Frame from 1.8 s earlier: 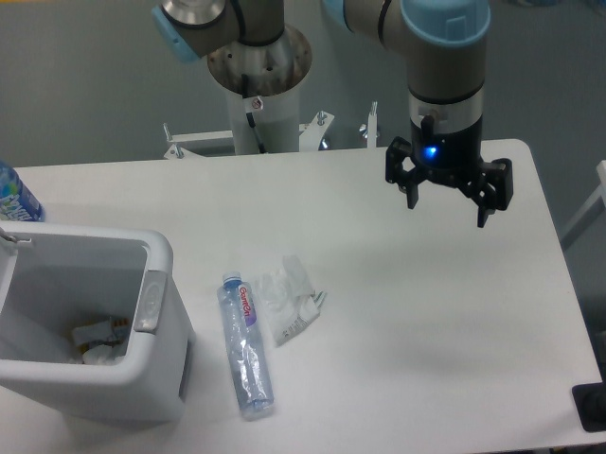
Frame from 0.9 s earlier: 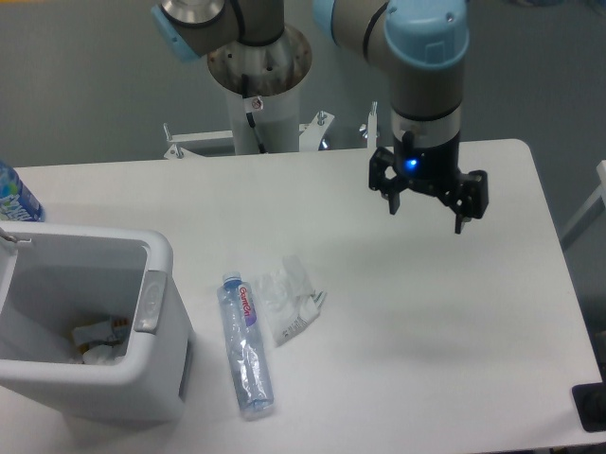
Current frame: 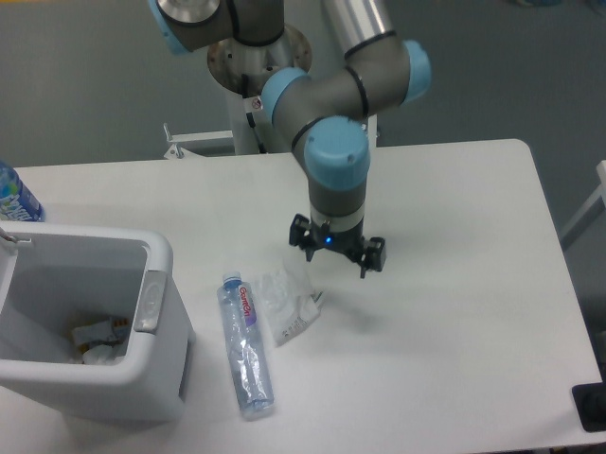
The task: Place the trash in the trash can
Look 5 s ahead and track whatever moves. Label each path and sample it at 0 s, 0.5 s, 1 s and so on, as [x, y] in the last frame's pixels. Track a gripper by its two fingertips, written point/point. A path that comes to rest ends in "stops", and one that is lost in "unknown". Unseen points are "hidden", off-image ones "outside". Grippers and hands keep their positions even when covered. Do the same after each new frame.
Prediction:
crumpled white plastic wrapper: [290, 301] [290, 301] [290, 301] [293, 302] [316, 311] [339, 321] [320, 329] [228, 303] [104, 281] [70, 303] [94, 328]
gripper: [363, 271]/[313, 256] [332, 286]/[283, 273] [314, 283]/[268, 268] [319, 283]/[293, 275] [317, 281]/[317, 281] [351, 279]/[351, 279] [358, 309]/[358, 309] [267, 271]/[267, 271] [128, 245]/[128, 245] [116, 271]/[44, 243] [173, 288]/[92, 263]

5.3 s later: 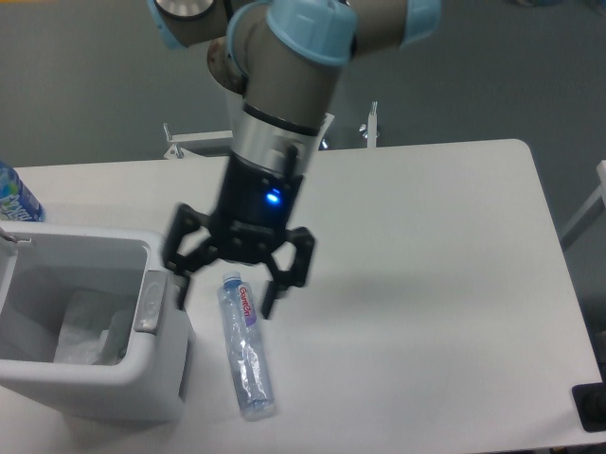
clear plastic bottle with red label: [245, 345] [245, 345] [245, 345] [245, 345] [245, 345] [245, 345] [245, 345] [245, 345] [247, 346] [250, 347] [259, 352]
gripper: [265, 314]/[189, 305] [345, 350]/[280, 356] [345, 382]/[288, 390] [306, 390]/[251, 396] [294, 389]/[240, 395] [285, 390]/[232, 395] [283, 389]/[231, 394] [279, 390]/[237, 394] [278, 390]/[241, 394] stops

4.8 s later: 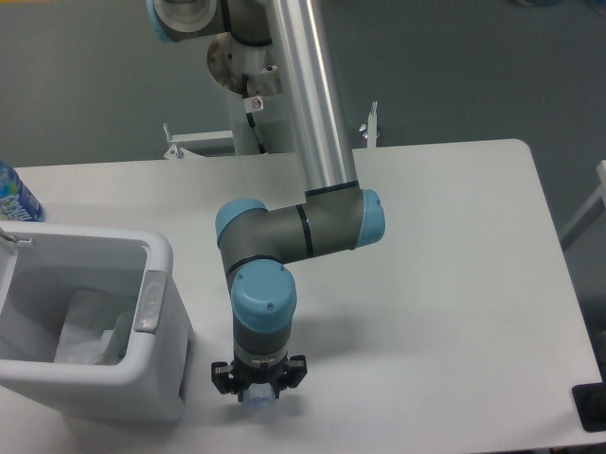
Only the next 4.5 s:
clear plastic bottle with red label: [251, 347] [268, 358] [336, 381] [355, 347] [232, 315] [71, 314] [44, 317] [100, 299] stops
gripper: [277, 392]/[243, 396] [288, 399]/[253, 400] [387, 435]/[341, 446] [419, 382]/[365, 395] [296, 342]/[234, 351] [100, 354]/[34, 353] [71, 367]/[2, 364] [91, 368]/outside [237, 364]/[138, 362] [399, 312]/[310, 309]

